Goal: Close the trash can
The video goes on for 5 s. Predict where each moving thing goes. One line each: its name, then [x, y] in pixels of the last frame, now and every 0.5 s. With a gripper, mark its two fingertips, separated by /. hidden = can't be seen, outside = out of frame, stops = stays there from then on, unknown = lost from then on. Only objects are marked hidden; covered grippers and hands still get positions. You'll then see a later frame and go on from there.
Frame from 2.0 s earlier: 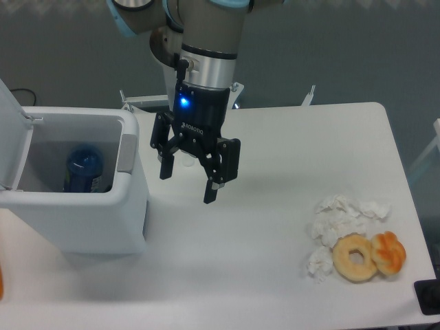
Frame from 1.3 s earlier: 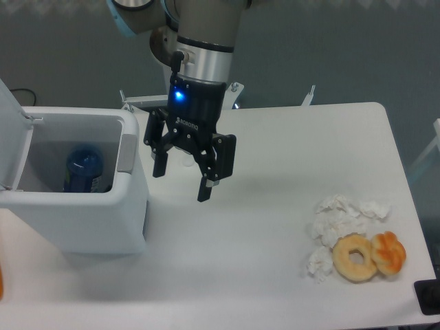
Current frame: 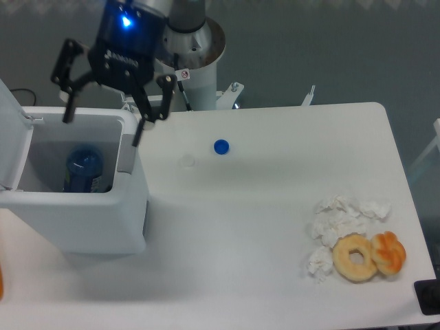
white trash can lid: [8, 134] [8, 134] [8, 134] [8, 134] [8, 134] [8, 134] [8, 134] [10, 132] [14, 129] [24, 130] [38, 136]
gripper: [131, 140]/[67, 119] [64, 103]/outside outside outside outside outside outside outside outside outside [20, 134]/outside

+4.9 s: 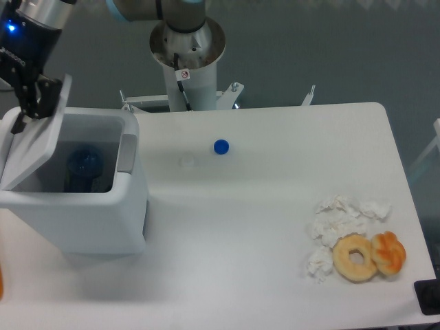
white trash can lid: [36, 135] [45, 140] [53, 146] [56, 148] [58, 149] [59, 150] stops
gripper: [14, 132]/outside [39, 147]/outside [63, 160]/[20, 129] [79, 164]/[36, 134] [89, 165]/[46, 136] [92, 165]/[49, 137] [95, 167]/[52, 139] [95, 168]/[52, 140] [97, 168]/[55, 141] [97, 167]/[54, 139] [102, 165]/[58, 137]

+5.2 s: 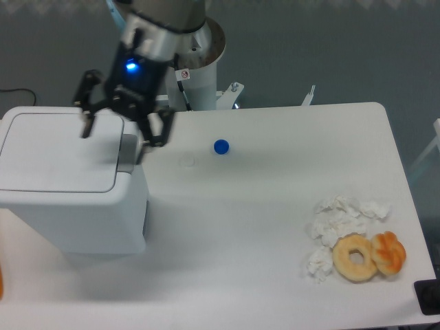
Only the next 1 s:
gripper: [133, 161]/[85, 137] [228, 150]/[178, 138] [278, 121]/[240, 108]

